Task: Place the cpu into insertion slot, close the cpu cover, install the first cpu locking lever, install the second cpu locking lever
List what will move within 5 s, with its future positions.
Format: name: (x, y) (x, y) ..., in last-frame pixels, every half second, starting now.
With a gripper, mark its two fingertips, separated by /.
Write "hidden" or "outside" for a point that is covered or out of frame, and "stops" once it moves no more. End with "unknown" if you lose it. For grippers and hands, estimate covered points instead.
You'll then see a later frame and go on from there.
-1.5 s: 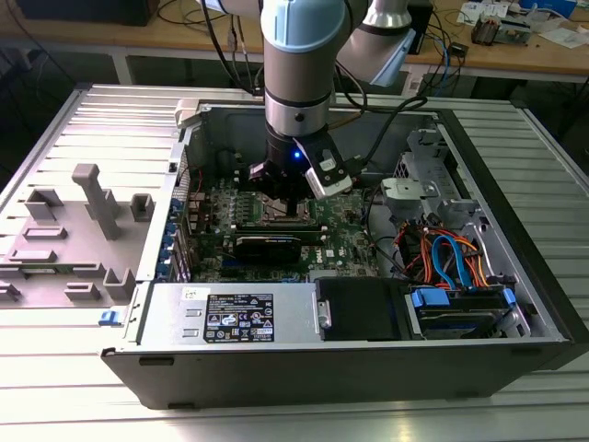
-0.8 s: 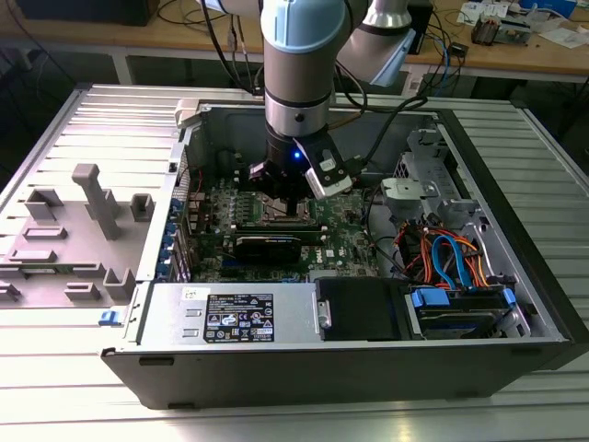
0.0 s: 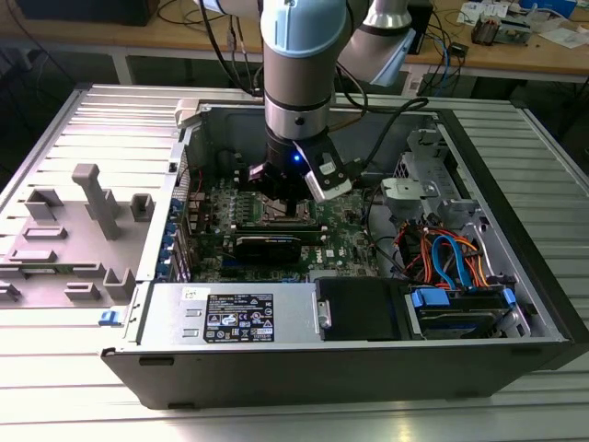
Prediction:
gripper: (291, 211)/(291, 211) (281, 214)/(281, 214) (281, 214)/(280, 214) (281, 214)/(280, 214) (281, 214)/(280, 214) (281, 213)/(280, 213) (281, 212)/(280, 212) (279, 215)/(279, 215) (275, 217)/(274, 217) (272, 217)/(271, 217) (270, 217)/(269, 217)

